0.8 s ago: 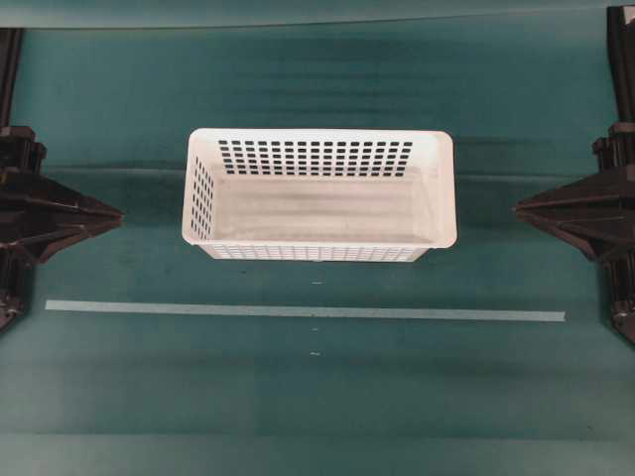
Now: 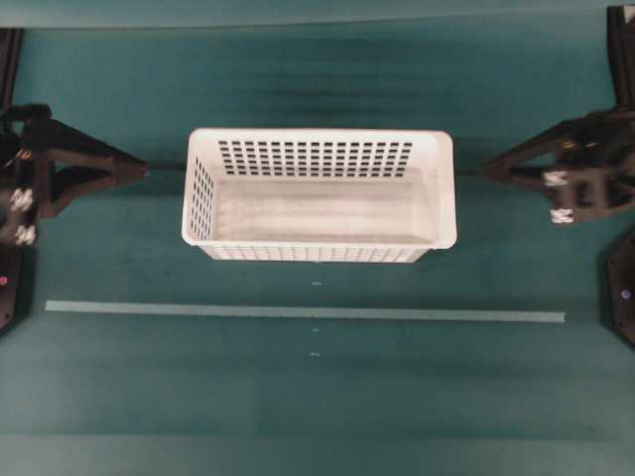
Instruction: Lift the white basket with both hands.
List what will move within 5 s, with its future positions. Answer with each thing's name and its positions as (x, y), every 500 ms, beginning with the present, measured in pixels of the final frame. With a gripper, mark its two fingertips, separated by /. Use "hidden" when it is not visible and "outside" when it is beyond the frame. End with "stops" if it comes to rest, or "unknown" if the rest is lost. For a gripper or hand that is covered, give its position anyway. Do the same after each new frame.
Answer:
robot's left gripper: (147, 168)/(147, 168) (180, 160)/(180, 160) (178, 178)/(180, 178) (166, 176)/(207, 176) (160, 187)/(220, 189) (194, 197)/(252, 200) (197, 203)/(253, 206) (227, 203)/(230, 204) (223, 205)/(226, 205) (220, 201)/(222, 201) (220, 215)/(222, 215)
robot's right gripper: (482, 171)/(482, 171) (483, 168)/(483, 168) (482, 165)/(483, 165) (437, 165)/(481, 157) (417, 172)/(483, 170) (399, 193)/(460, 193) (399, 199)/(459, 199) (421, 202)/(431, 202) (419, 201)/(428, 201) (417, 198)/(427, 198) (420, 212)/(430, 212)

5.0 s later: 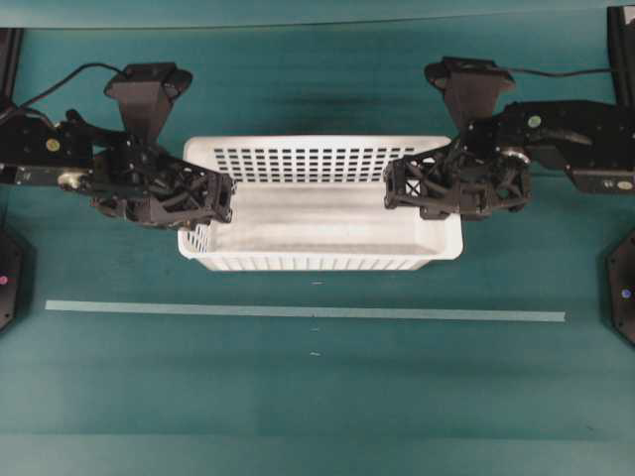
white perforated basket: (319, 202) (318, 241) (316, 277) (316, 283) (316, 289) stops
robot's left gripper: (220, 215)/(222, 215) (217, 255)/(219, 255) (213, 292)/(215, 293) (213, 304)/(215, 304) (213, 306)/(215, 307) (215, 312)/(219, 313) (194, 308)/(244, 324) (193, 306)/(242, 321) (181, 284)/(226, 296) (144, 235)/(162, 256) (114, 198)/(112, 240)
robot's right gripper: (420, 213)/(430, 212) (418, 251)/(429, 250) (417, 288)/(427, 287) (416, 301)/(427, 300) (416, 303)/(427, 302) (417, 305)/(428, 304) (395, 321)/(455, 311) (394, 301)/(458, 293) (418, 279)/(483, 271) (434, 261)/(474, 238) (495, 230)/(504, 188)

